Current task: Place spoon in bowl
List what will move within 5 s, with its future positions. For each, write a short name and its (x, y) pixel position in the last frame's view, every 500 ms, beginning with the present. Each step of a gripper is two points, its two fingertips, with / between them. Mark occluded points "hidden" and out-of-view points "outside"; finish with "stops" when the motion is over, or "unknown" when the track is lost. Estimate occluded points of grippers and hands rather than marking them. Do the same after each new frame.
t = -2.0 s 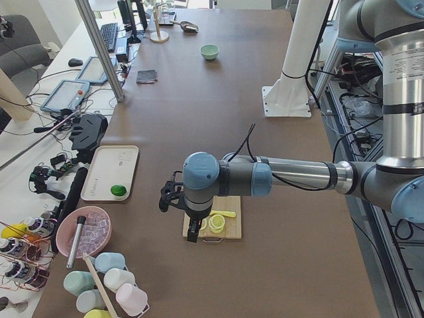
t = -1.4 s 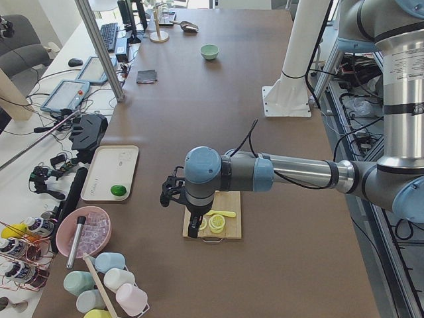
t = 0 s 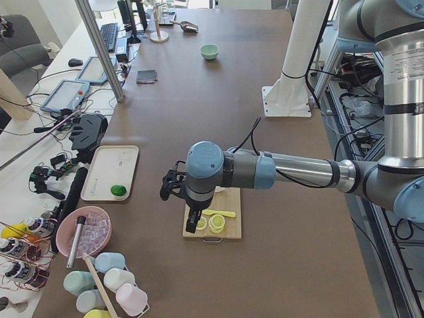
green bowl: (209, 52) (209, 52) (209, 52) (209, 52) (209, 52) (209, 52) (209, 52) (209, 52) (208, 52) (209, 64) (211, 81)
robot's left gripper: (192, 228)/(200, 203) (189, 226)/(198, 202) (186, 224)/(196, 201) (186, 220)/(194, 196) (187, 201)/(191, 179) (193, 189)/(195, 169) (194, 188)/(196, 168) (194, 187)/(196, 167) (200, 186)/(199, 166) (207, 192)/(205, 175) (209, 199)/(207, 183)
robot's right gripper: (217, 5)/(216, 1) (216, 5)/(215, 1) (216, 4)/(215, 0) (214, 7)/(213, 3) (212, 21)/(212, 17) (212, 35)/(212, 30) (209, 44)/(210, 39) (210, 49)/(210, 46) (209, 49)/(209, 49) (208, 65)/(208, 65) (215, 80)/(215, 80)

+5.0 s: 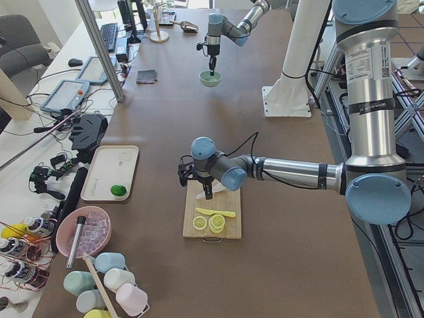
green bowl: (210, 79) (216, 88) (218, 93) stops
white spoon: (213, 190) (213, 190) (213, 190) (213, 191) (212, 192) (210, 184) (206, 165) (205, 127) (206, 109) (209, 102) (212, 95)
robot's left gripper: (209, 198)/(207, 183) (211, 202)/(209, 188) (212, 201)/(210, 188) (211, 201)/(209, 189) (209, 200)/(208, 190) (208, 193)/(208, 191) (203, 167)/(203, 166) (202, 125)/(202, 124) (207, 97)/(207, 97) (209, 89)/(209, 88) (208, 101)/(206, 88)
robot's right gripper: (215, 80)/(215, 79) (219, 86)/(219, 86) (219, 88)/(220, 87) (220, 83)/(221, 78) (219, 68)/(222, 63) (216, 57)/(218, 52) (212, 44)/(213, 39) (212, 30)/(212, 25) (214, 22)/(214, 17) (216, 19)/(215, 14) (216, 15)/(215, 9)

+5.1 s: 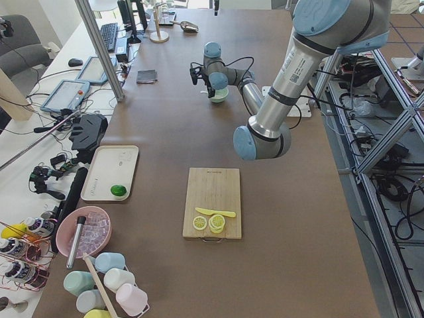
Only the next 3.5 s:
robot's left gripper: (208, 104)/(205, 91) (200, 126)/(204, 112) (187, 170)/(196, 153) (187, 214)/(197, 192) (205, 233)/(213, 209) (207, 234)/(214, 210) (209, 238)/(215, 214) (208, 237)/(215, 213)
robot's right gripper: (216, 14)/(215, 9) (215, 10)/(214, 5) (217, 9)/(215, 3) stops

